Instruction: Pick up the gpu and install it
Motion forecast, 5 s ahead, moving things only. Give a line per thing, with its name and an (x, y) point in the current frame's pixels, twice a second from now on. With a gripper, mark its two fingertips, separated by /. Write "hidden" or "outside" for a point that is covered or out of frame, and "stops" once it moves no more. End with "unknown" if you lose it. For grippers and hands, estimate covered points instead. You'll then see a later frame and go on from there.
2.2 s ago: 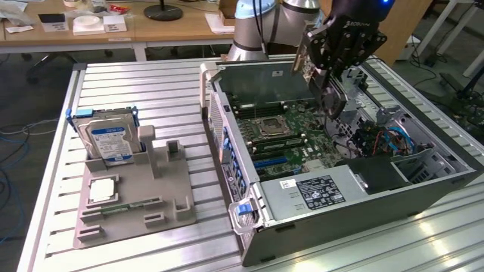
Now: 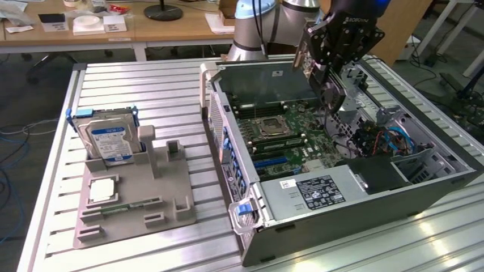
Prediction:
graphics card with black cooler: (321, 76) (322, 76) (322, 75) (322, 75) (322, 75) (322, 75) (324, 75) (330, 75) (335, 74) (340, 73) (345, 72)
gripper: (329, 79)/(320, 80) (330, 79)/(321, 79) (330, 78)/(322, 79) (329, 77)/(321, 78) (329, 77)/(321, 78) (330, 77)/(321, 78) (330, 77)/(322, 78) (337, 77)/(329, 78) (343, 77)/(335, 78) (349, 77)/(341, 78) (354, 77)/(346, 78)

